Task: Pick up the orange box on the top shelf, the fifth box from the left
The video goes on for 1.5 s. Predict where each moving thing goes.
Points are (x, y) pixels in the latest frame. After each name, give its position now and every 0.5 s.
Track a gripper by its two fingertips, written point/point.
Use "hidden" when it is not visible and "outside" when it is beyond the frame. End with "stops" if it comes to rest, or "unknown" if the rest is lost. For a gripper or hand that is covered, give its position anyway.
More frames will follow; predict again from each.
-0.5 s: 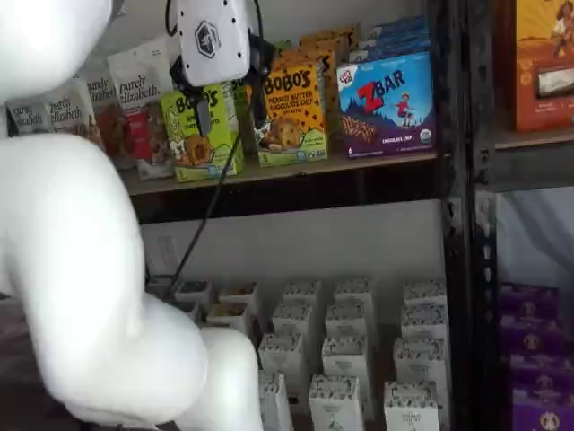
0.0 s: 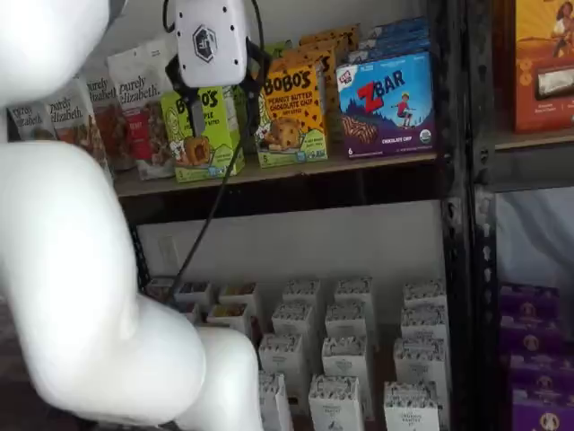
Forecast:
gripper: (203, 130)/(253, 129) (203, 133)/(253, 130) (207, 123)/(255, 117) (214, 103)/(260, 96)

